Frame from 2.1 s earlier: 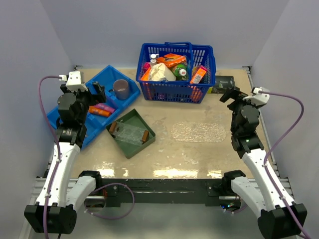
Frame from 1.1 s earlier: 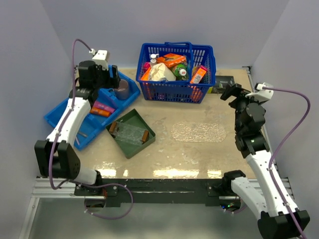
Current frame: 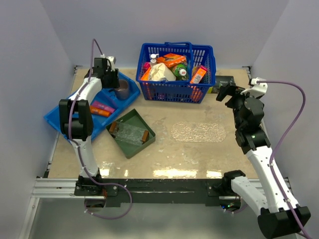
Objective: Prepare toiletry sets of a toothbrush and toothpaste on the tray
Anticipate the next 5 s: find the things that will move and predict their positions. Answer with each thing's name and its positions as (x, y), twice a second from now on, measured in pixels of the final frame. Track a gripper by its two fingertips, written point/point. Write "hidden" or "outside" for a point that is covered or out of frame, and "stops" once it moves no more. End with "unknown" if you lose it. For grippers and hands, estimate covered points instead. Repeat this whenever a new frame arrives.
translucent purple mug: (121, 89) (123, 90) (122, 90) (120, 86) (126, 86) (143, 99) (157, 109) (158, 107) (158, 107) (158, 108) (161, 109)
robot's left gripper: (112, 86)/(119, 86) (116, 88)/(117, 88) (116, 87)/(116, 87) (107, 76)/(108, 76) (121, 83)/(121, 83) (143, 96)/(143, 96) (151, 102)/(151, 102) (152, 100)/(153, 100) (153, 100)/(153, 100) (152, 103)/(152, 103) (152, 97)/(159, 101)
robot's right gripper: (222, 86)/(240, 91) (220, 86)/(238, 91) (214, 85)/(232, 89) (210, 86)/(227, 89) (191, 84)/(207, 84) (163, 94)/(176, 90) (159, 97)/(169, 94) (159, 101)/(167, 99) (162, 103)/(167, 102) (163, 105)/(166, 104) (168, 105)/(170, 105)

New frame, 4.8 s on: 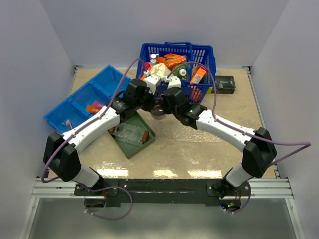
translucent purple mug: (159, 109) (167, 111) (174, 112) (179, 115) (182, 120) (183, 122) (183, 125) (183, 126) (183, 126) stops
robot's left gripper: (152, 101)/(155, 103) (150, 94)/(162, 101) (136, 87)/(149, 92) (152, 106)/(163, 111) (159, 116)/(170, 119) (167, 123)/(176, 124) (169, 127)/(178, 128) (171, 126)/(179, 127) (172, 123)/(180, 124) (176, 117)/(182, 118) (168, 113)/(176, 115)
robot's right gripper: (165, 104)/(167, 103) (175, 106)/(177, 105) (182, 107)/(184, 106) (187, 111)/(189, 111) (191, 117)/(192, 117) (192, 119)/(193, 119) (191, 121)/(192, 121) (187, 121)/(194, 122) (184, 120)/(193, 121) (181, 121)/(189, 122) (185, 114)/(192, 113)

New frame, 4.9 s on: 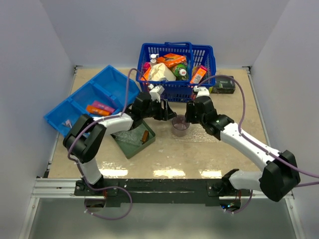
translucent purple mug: (180, 125) (181, 125) (179, 125) (181, 126) (190, 130) (191, 129) (190, 128) (189, 128) (188, 127) (189, 128) (192, 129)
robot's left gripper: (169, 114)/(176, 116) (159, 112)/(168, 115) (151, 110)/(161, 114) (150, 109)/(159, 113) stops
robot's right gripper: (186, 115)/(193, 114) (180, 116)/(187, 113) (179, 117)/(185, 115) (188, 121)/(189, 121) (196, 124)/(206, 124) (181, 128)/(190, 125) (183, 134)/(188, 131) (180, 127)/(181, 127) (179, 124)/(186, 122) (181, 131)/(186, 128) (185, 130)/(185, 130)

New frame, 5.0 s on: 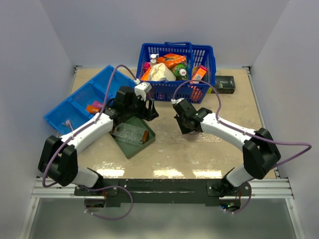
translucent purple mug: (192, 129) (209, 129) (215, 129) stops
robot's left gripper: (148, 110)/(158, 115) (149, 111)/(158, 115) (149, 111)/(159, 115) (149, 112)/(159, 116) (149, 112)/(159, 117) (149, 112)/(159, 117) (148, 111)/(159, 116) (146, 108)/(158, 114) (131, 101)/(145, 106) (109, 107)/(124, 110) (109, 120)/(120, 122)
robot's right gripper: (185, 130)/(185, 130) (201, 125)/(202, 125) (209, 126)/(210, 126) (211, 125)/(212, 125) (211, 125)/(211, 125) (209, 125)/(212, 125) (207, 125)/(215, 125) (206, 123)/(218, 123) (206, 108)/(219, 109) (174, 113)/(185, 112) (184, 100)/(197, 100)

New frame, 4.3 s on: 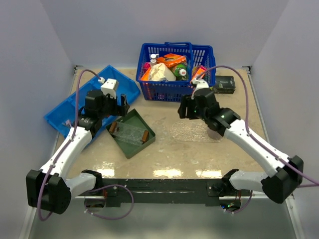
clear holder with brown wooden ends: (129, 133) (129, 133) (129, 133) (129, 133) (129, 133) (129, 132) (130, 132) (130, 131) (131, 126) (137, 121) (157, 116)
robot's left gripper: (114, 103)/(129, 106) (109, 117)/(120, 119) (110, 122)/(121, 124) (110, 125)/(120, 127) (111, 127)/(119, 128) (112, 128)/(118, 129) (112, 128)/(118, 129) (112, 127)/(118, 127) (111, 122)/(117, 123) (117, 118)/(123, 118) (136, 113)/(142, 113)
robot's right gripper: (179, 110)/(190, 110) (178, 106)/(189, 105) (188, 96)/(202, 96) (188, 98)/(202, 98) (187, 99)/(201, 98) (187, 100)/(201, 99) (187, 100)/(201, 99) (187, 101)/(201, 101) (187, 101)/(201, 101) (189, 101)/(203, 100) (196, 97)/(211, 98)

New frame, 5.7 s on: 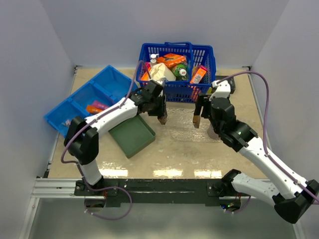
clear holder with brown wooden ends: (179, 118) (180, 121) (181, 124) (183, 126) (185, 127) (185, 128) (187, 129) stops
robot's left gripper: (161, 115)/(166, 115) (162, 117)/(168, 118) (162, 120)/(168, 120) (164, 123)/(170, 123) (166, 124)/(172, 124) (167, 124)/(173, 124) (168, 125)/(174, 125) (169, 125)/(176, 125) (169, 123)/(178, 124) (160, 114)/(172, 114) (135, 96)/(151, 98)
robot's right gripper: (197, 102)/(212, 102) (196, 103)/(211, 103) (196, 104)/(211, 104) (197, 104)/(212, 104) (197, 104)/(213, 104) (197, 105)/(212, 105) (197, 105)/(212, 105) (197, 106)/(212, 106) (197, 106)/(212, 106) (196, 108)/(210, 108) (183, 119)/(194, 119)

